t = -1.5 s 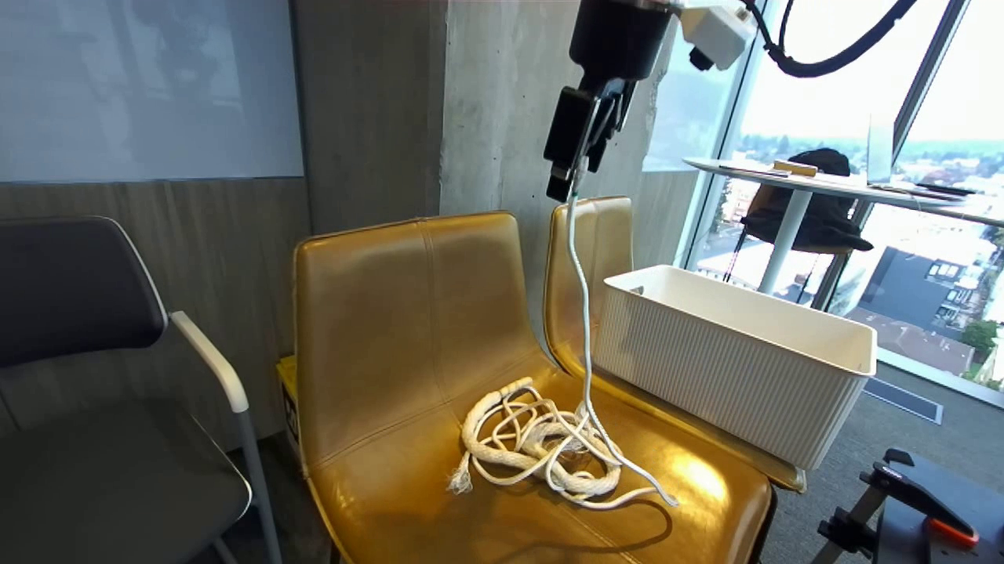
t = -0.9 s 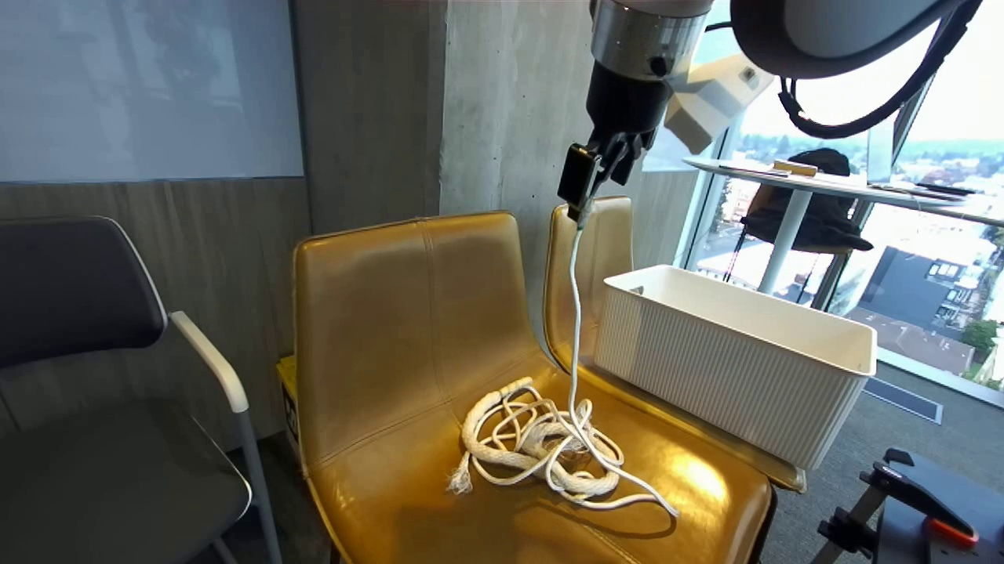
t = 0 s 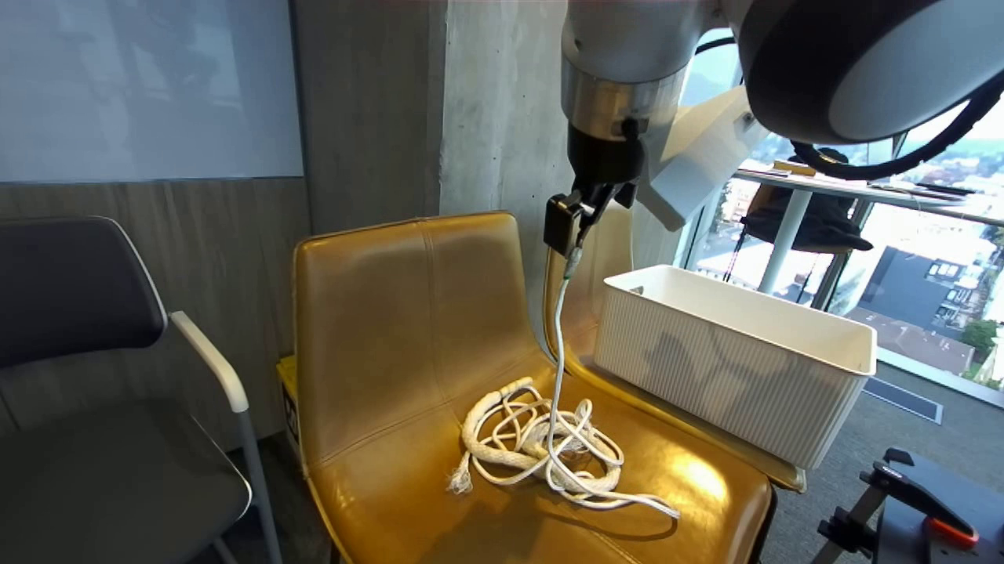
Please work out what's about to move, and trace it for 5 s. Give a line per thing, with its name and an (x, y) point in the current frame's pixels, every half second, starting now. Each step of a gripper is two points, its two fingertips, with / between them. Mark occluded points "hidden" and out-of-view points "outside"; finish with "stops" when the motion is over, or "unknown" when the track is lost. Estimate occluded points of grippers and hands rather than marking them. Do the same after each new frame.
thin white cable: (565, 439) (565, 440) (565, 441) (565, 443) (566, 441) (573, 439) (585, 437) (593, 442) (597, 446) (602, 439) (602, 433)
gripper: (620, 202)/(573, 250) (632, 215)/(588, 261) (629, 224)/(586, 271) (629, 231)/(586, 278) (626, 233)/(584, 282) (656, 195)/(618, 237) (702, 214)/(673, 250) (734, 253)/(718, 284) (718, 292)/(723, 328) (716, 236)/(735, 263) (728, 247)/(764, 261)

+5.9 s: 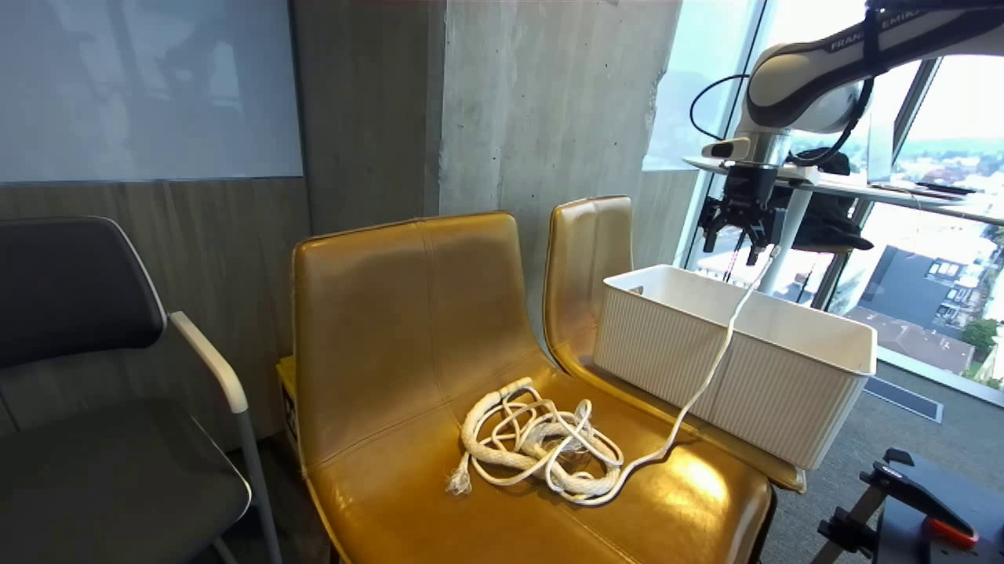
gripper: (711, 253)/(750, 266) (686, 303)/(718, 328) (714, 358)/(751, 391) (743, 360)/(781, 394) (737, 322)/(768, 354) (727, 326)/(756, 357) (710, 336)/(738, 366) (709, 354)/(731, 377) (713, 358)/(718, 365) (709, 339)/(713, 344) (702, 273)/(705, 278)

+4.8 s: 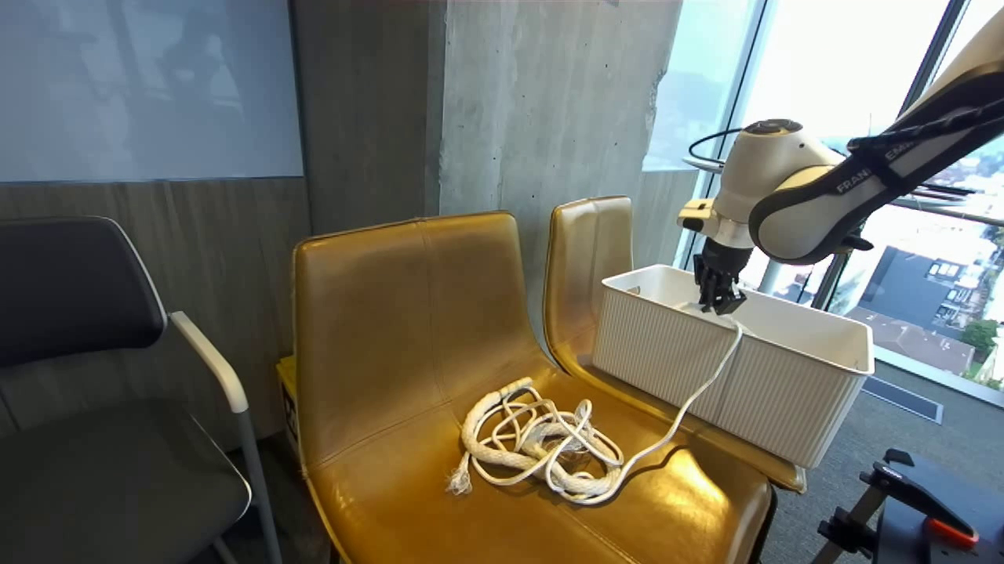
thick white braided rope: (700, 342) (694, 256) (681, 152) (623, 98) (568, 95) (566, 154) (579, 229) (581, 290) (576, 342) (584, 474) (586, 505)
gripper: (704, 309)/(707, 314) (705, 206)/(708, 211) (702, 71)/(706, 76) outside outside (580, 25)/(584, 32) (604, 142)/(609, 147) (619, 227)/(625, 232) (598, 283)/(603, 290) (583, 277)/(597, 301) (614, 253)/(650, 290)

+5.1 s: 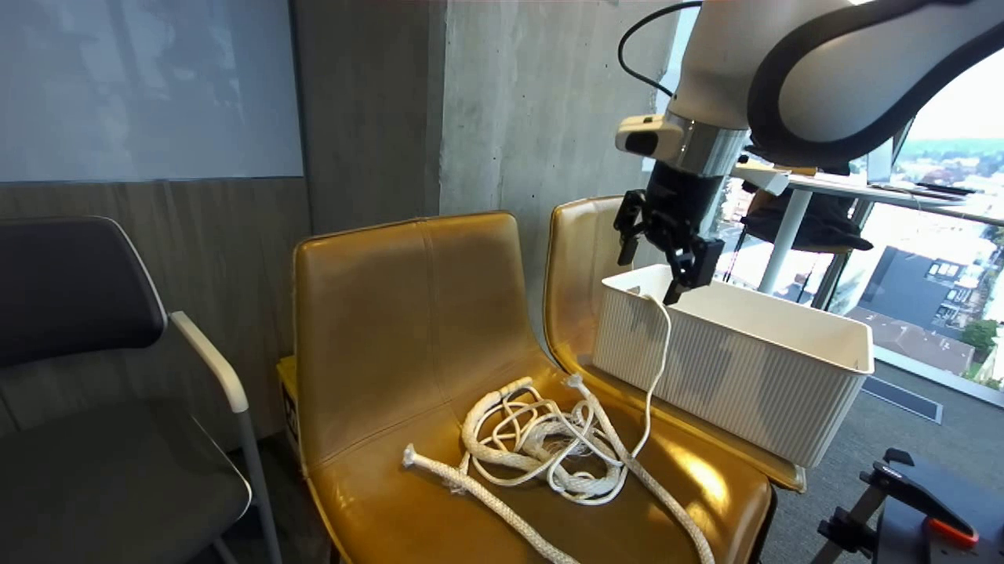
thin white cable: (582, 432) (582, 432) (581, 432) (572, 425) (562, 416) (551, 407) (533, 406) (520, 448) (517, 451) stops
thick white braided rope: (585, 504) (585, 504) (585, 504) (580, 506) (574, 509) (567, 511) (559, 514) stops
gripper: (625, 265)/(667, 301) (641, 304)/(691, 333) (640, 313)/(676, 331) (649, 316)/(656, 319) (616, 296)/(618, 297) (520, 259)/(522, 261) (487, 272)/(490, 274) (516, 259)/(533, 274) (577, 211)/(625, 242) (676, 164)/(718, 190) (721, 202)/(752, 230)

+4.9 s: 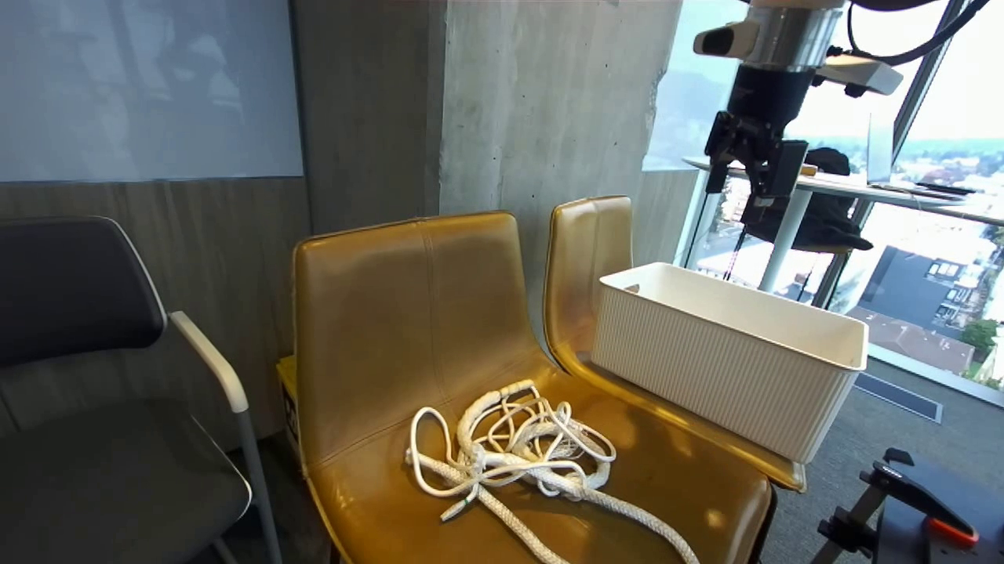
gripper: (714, 193)/(748, 221) (738, 209)/(764, 236) (738, 210)/(764, 237) (738, 210)/(764, 237) (738, 210)/(764, 237) (738, 210)/(764, 237) (738, 210)/(764, 237) (733, 209)/(763, 236) (666, 212)/(702, 244) (569, 258)/(603, 298) (529, 343)/(557, 385)

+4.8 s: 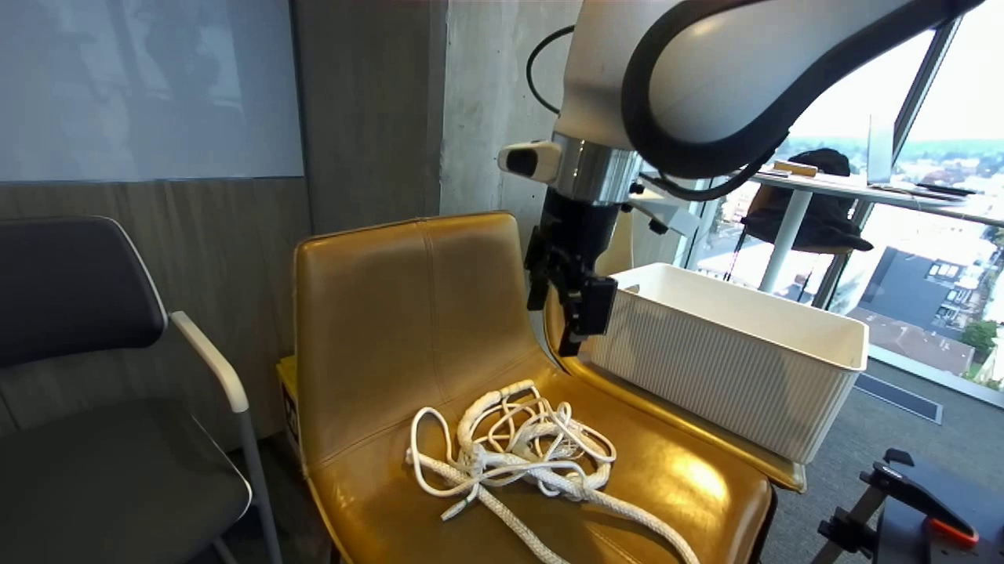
thin white cable: (511, 451) (511, 451) (511, 453) (515, 455) (518, 454) (524, 424) (552, 394) (604, 330) (652, 274) (668, 237) (649, 225)
thick white braided rope: (559, 514) (559, 514) (559, 514) (563, 514) (567, 508) (574, 467) (574, 408) (627, 317) (707, 195) (717, 136) (702, 126)
coiled cream rope: (524, 443) (524, 443) (524, 445) (525, 442) (526, 434) (534, 400) (574, 333) (646, 215) (725, 85) (726, 30) (700, 31)
gripper: (537, 311)/(567, 353) (518, 374)/(544, 417) (525, 430)/(553, 476) (545, 466)/(573, 513) (559, 464)/(575, 490) (582, 404)/(585, 407) (606, 307)/(609, 311) (674, 185)/(678, 189) (756, 45)/(758, 49) outside outside

